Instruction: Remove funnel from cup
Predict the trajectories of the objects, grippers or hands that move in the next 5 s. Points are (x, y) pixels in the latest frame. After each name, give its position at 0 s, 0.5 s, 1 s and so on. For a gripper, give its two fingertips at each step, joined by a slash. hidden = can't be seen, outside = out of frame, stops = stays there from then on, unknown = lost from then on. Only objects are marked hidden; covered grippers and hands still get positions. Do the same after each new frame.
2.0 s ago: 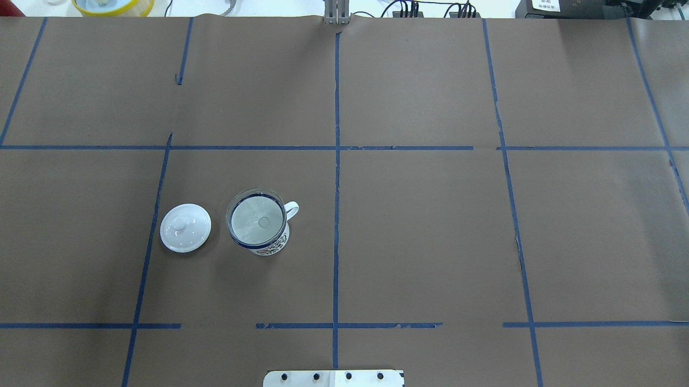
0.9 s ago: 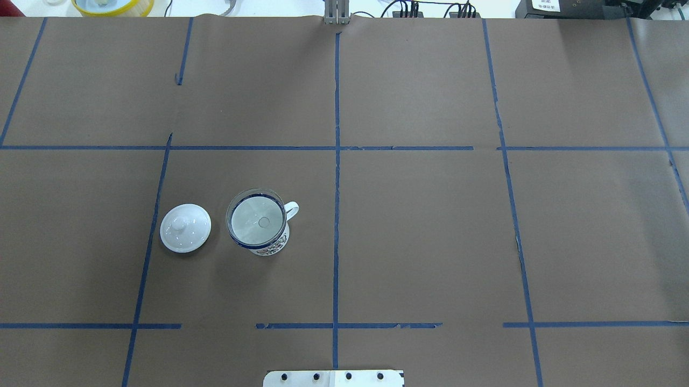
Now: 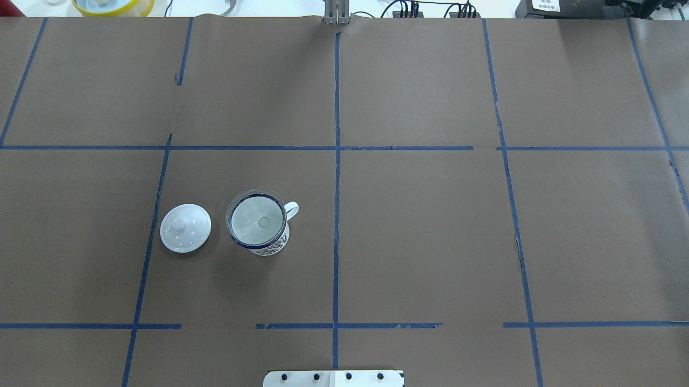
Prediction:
clear glass funnel: (257, 219) (257, 219) (257, 219) (257, 219) (257, 219) (257, 219) (254, 216) (224, 171) (228, 112) (226, 94) (214, 100)
robot's left gripper: outside (82, 95)/(129, 92) (216, 161)/(262, 147) (256, 202)/(301, 190) (264, 214)/(305, 203) (281, 212)/(294, 209) (284, 205)/(286, 205) (254, 157)/(256, 156) (248, 83)/(249, 81) (231, 66)/(232, 65) (216, 76)/(217, 74)

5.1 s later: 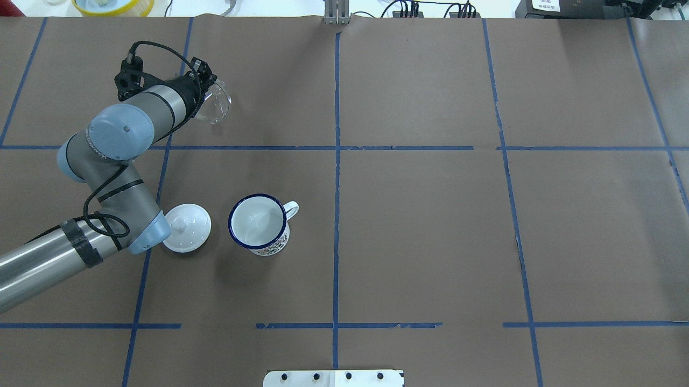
robot's left gripper: (213, 78)/(213, 77) (209, 86)/(213, 75) (208, 87)/(224, 58) (183, 107)/(220, 86) (106, 157)/(156, 150) (115, 199)/(161, 195) (145, 200)/(188, 197) (160, 213)/(201, 210) (164, 217)/(202, 215) (165, 222)/(201, 221) (172, 224)/(193, 223)

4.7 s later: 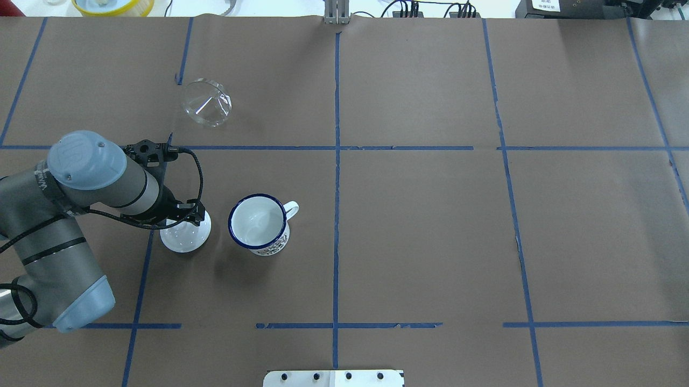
white lid with knob: (185, 228) (185, 228) (181, 226) (216, 221) (252, 216) (261, 219) stops
robot's left gripper: (165, 223)/(199, 222) (174, 224)/(190, 224) (169, 221)/(187, 220) (202, 216)/(221, 212) (246, 207)/(264, 201) (251, 213)/(268, 208) (247, 215)/(264, 210) stops

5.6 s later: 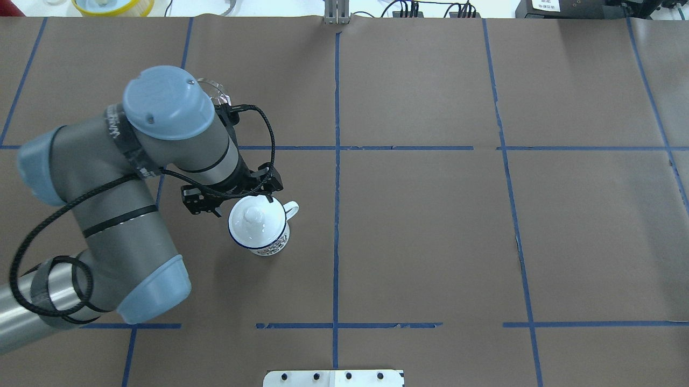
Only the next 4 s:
robot's left gripper: (221, 211)/(268, 198) (123, 146)/(175, 146) outside outside outside outside outside stops

